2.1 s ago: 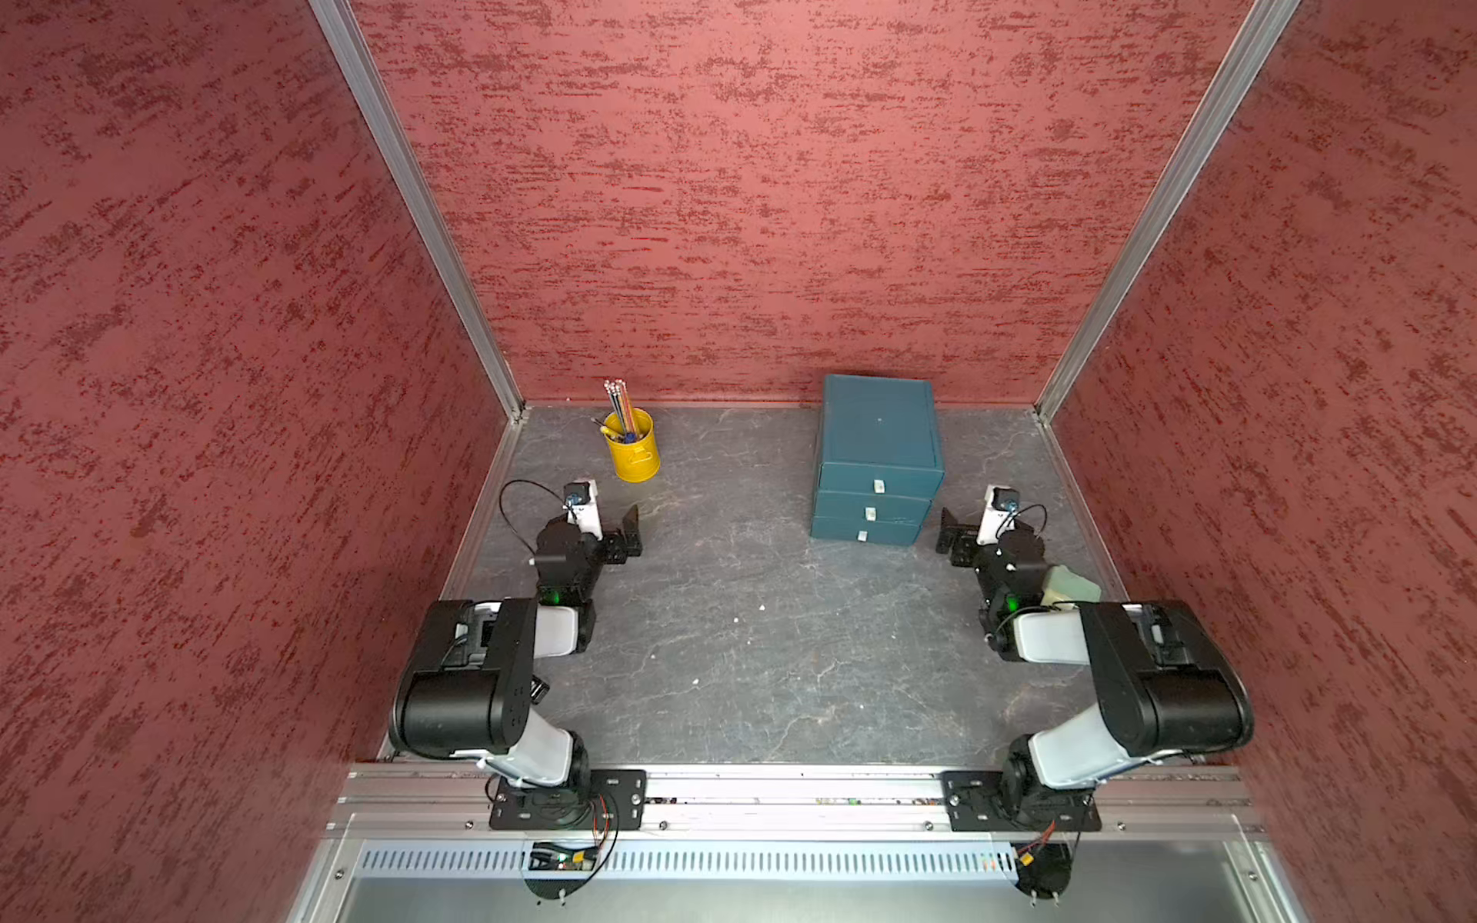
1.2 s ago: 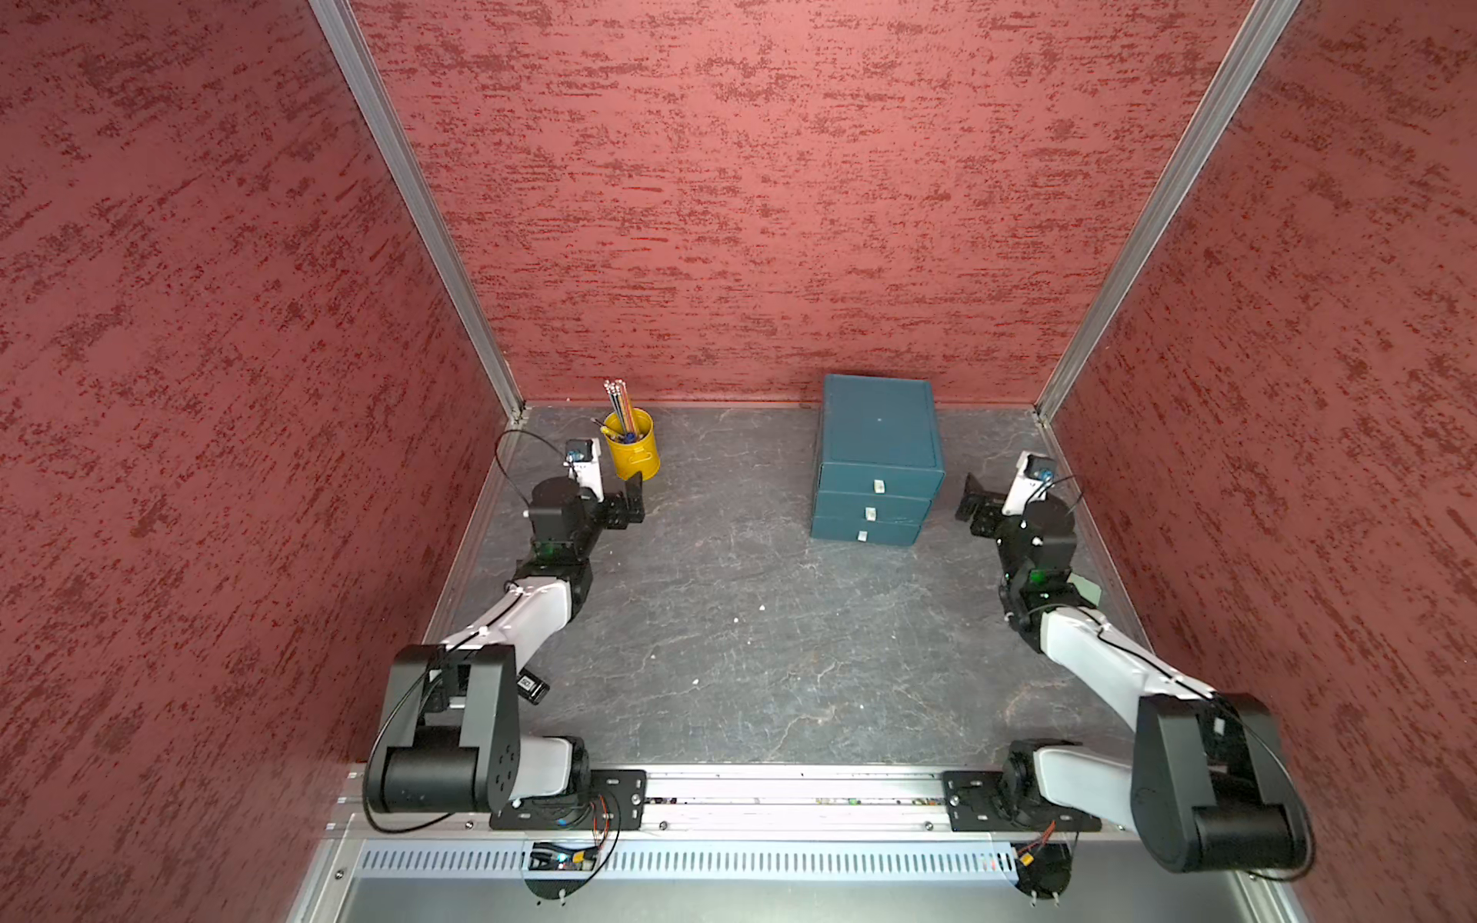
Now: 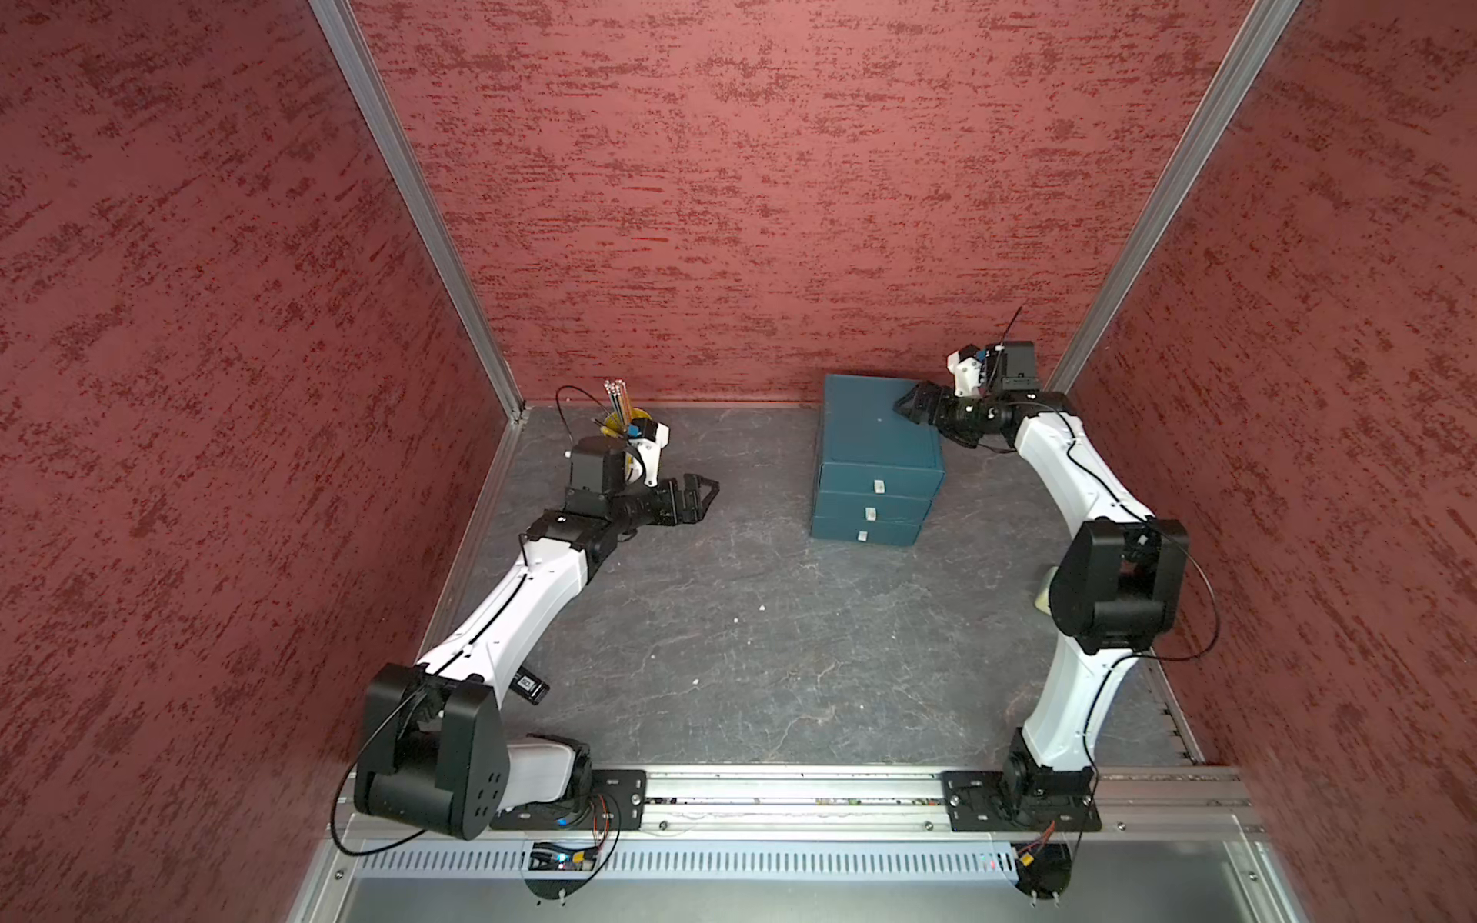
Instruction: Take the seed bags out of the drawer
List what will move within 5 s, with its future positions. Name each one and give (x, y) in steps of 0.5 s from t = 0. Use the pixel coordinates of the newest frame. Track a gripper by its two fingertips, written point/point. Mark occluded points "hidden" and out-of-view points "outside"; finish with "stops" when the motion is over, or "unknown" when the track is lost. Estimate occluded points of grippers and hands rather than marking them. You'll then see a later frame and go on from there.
teal drawer cabinet: (877, 459) (847, 464) (792, 481) (757, 496) stops
teal drawer with white pull tab: (879, 464) (849, 471) (794, 491) (757, 508) (760, 508) (771, 508) (771, 508) (771, 508) (771, 508) (772, 510) (776, 524)
teal drawer with white pull tab: (870, 491) (842, 498) (792, 519) (757, 535) (759, 535) (768, 535) (768, 535) (768, 535) (768, 535) (768, 535) hidden
left gripper: (718, 485)/(704, 515) (718, 487)/(704, 517) (704, 483)/(690, 515) (720, 489)/(707, 521) (742, 498)/(730, 527) (753, 505)/(740, 532) (748, 501)/(736, 528) (745, 496)/(734, 524) (743, 501)/(732, 526) stops
right gripper: (909, 388)/(898, 413) (872, 397)/(861, 422) (815, 418)/(803, 444) (785, 437)/(775, 465) (811, 462)/(806, 493) (794, 548)/(797, 581) (771, 540)/(775, 568) (775, 531)/(780, 556) (778, 533)/(780, 547) (779, 535)/(781, 546) (785, 554)/(787, 564)

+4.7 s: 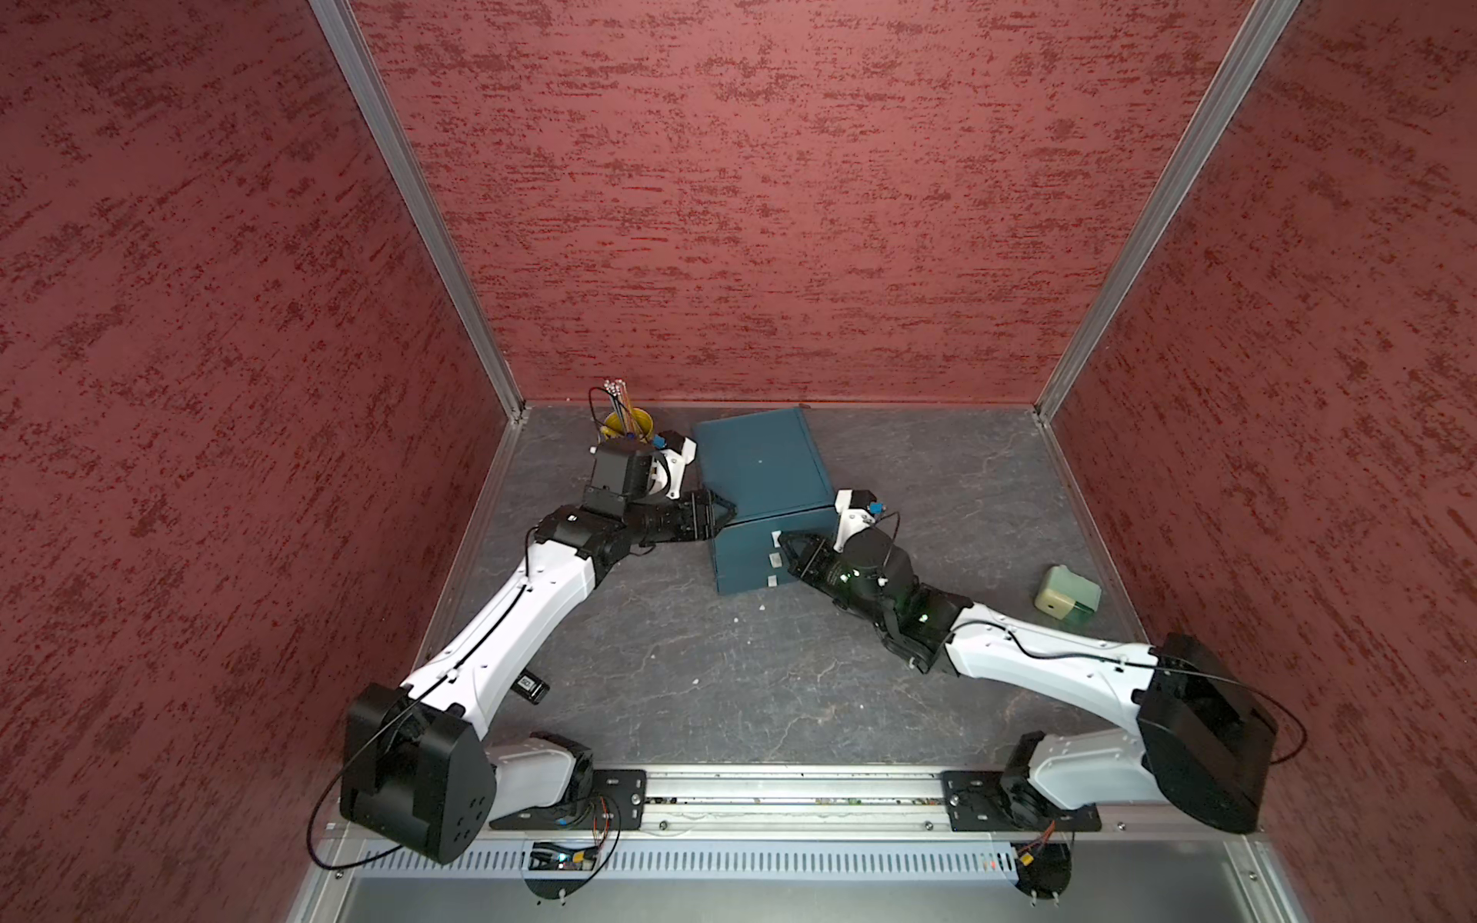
teal drawer with white pull tab: (773, 512) (778, 535) (784, 554) stops
right gripper: (780, 538)/(782, 547) (789, 569)/(791, 578) (797, 591)/(800, 600) (801, 597)/(803, 606) (805, 606)/(807, 619) (815, 551)/(822, 577) (803, 538)/(806, 569) (790, 533)/(791, 568) (781, 529)/(785, 568) (765, 524)/(768, 561) (769, 519)/(773, 556)

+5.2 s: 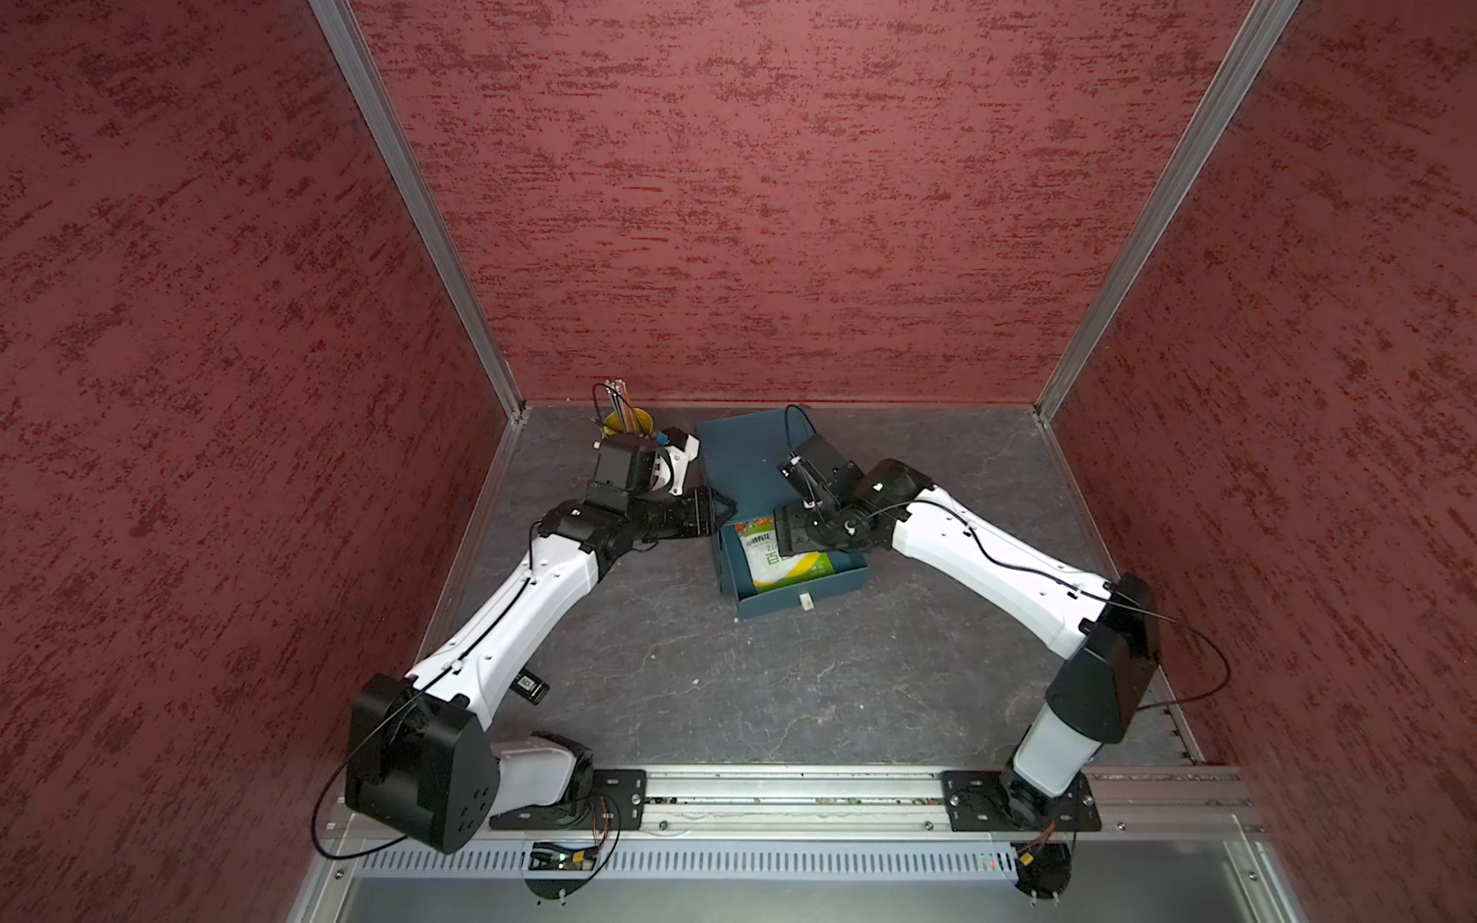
right gripper: (775, 517)/(780, 554) (768, 519)/(775, 556) (754, 521)/(761, 558) (756, 521)/(763, 558) (756, 522)/(763, 559) (741, 526)/(745, 560) (757, 532)/(761, 559) (763, 535)/(767, 558) (775, 534)/(778, 551) (783, 529)/(787, 540) (791, 527)/(796, 536)

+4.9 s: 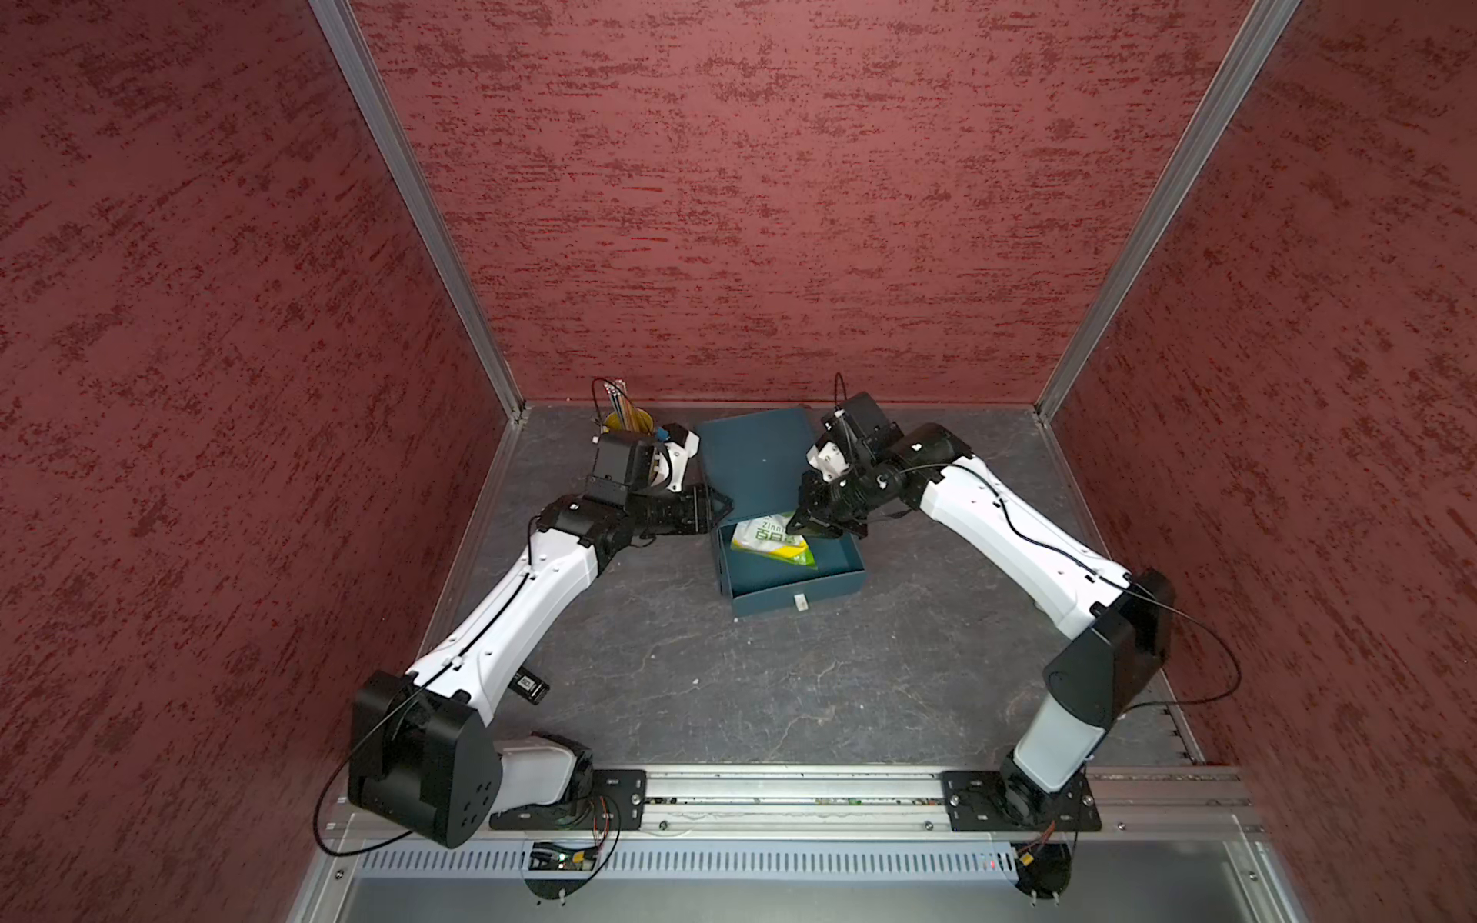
green and yellow seed bag: (773, 540) (788, 540) (835, 514) (891, 486) (887, 502) (868, 508) stops
right gripper: (787, 526)/(792, 535) (802, 528)/(807, 537) (847, 510)/(851, 519) (904, 479)/(906, 489) (900, 485)/(901, 498) (898, 475)/(895, 498) (884, 499)/(885, 526) (860, 541)/(869, 572) (809, 581)/(819, 615) (774, 596)/(784, 635) (765, 571)/(773, 612)

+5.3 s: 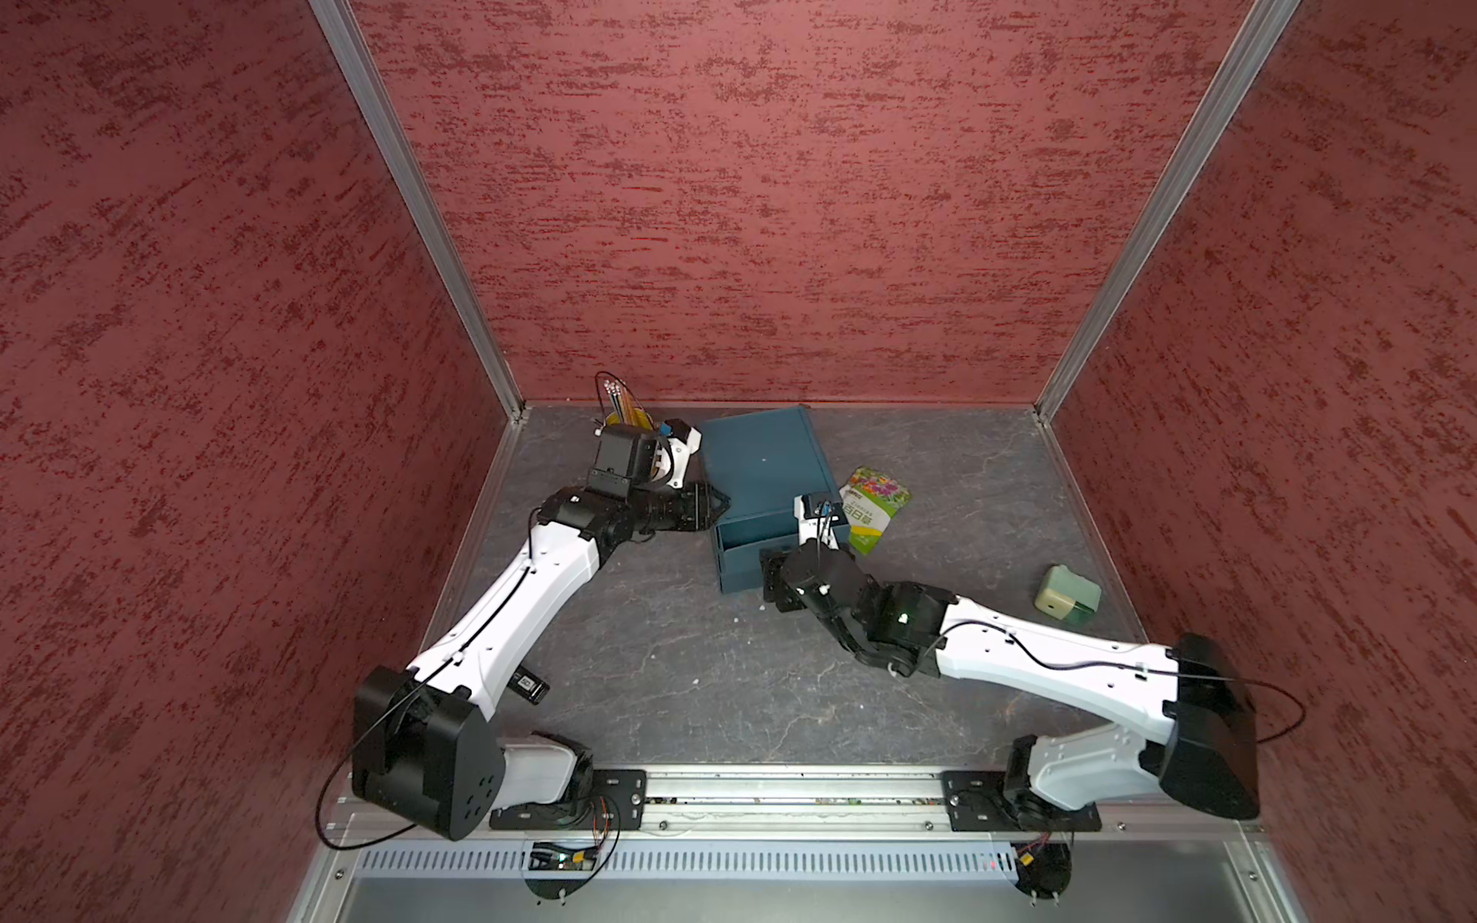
right gripper: (762, 556)/(768, 598) (755, 545)/(759, 588) (751, 540)/(756, 582) (753, 540)/(757, 583) (762, 557)/(768, 598) (770, 589)/(777, 625) (764, 590)/(771, 625) (758, 584)/(763, 615) (765, 571)/(768, 598) (770, 564)/(772, 588) (774, 561)/(776, 578)

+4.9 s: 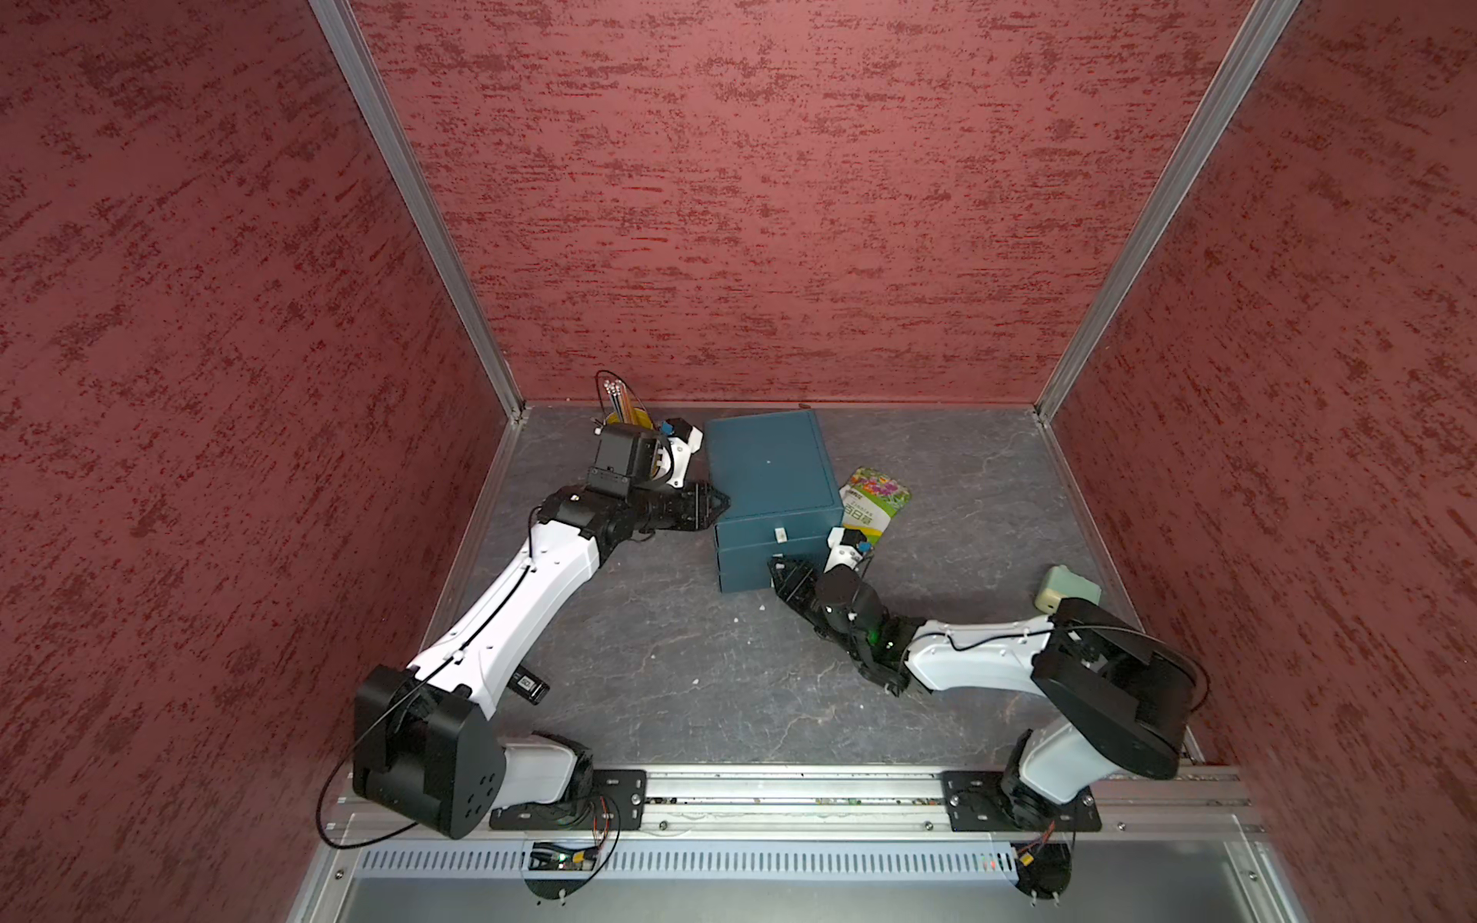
teal drawer with white pull tab: (773, 538) (773, 538) (775, 541) (778, 555) (780, 575) (787, 584) stops
right gripper: (773, 561)/(775, 579) (775, 561)/(778, 574) (776, 564)/(779, 575) (778, 582)/(781, 592) (780, 614)/(782, 623) (792, 623)/(794, 632) (792, 633)/(795, 642) (794, 639)/(798, 651) (793, 611)/(798, 628) (792, 583)/(798, 606) (792, 561)/(798, 588)

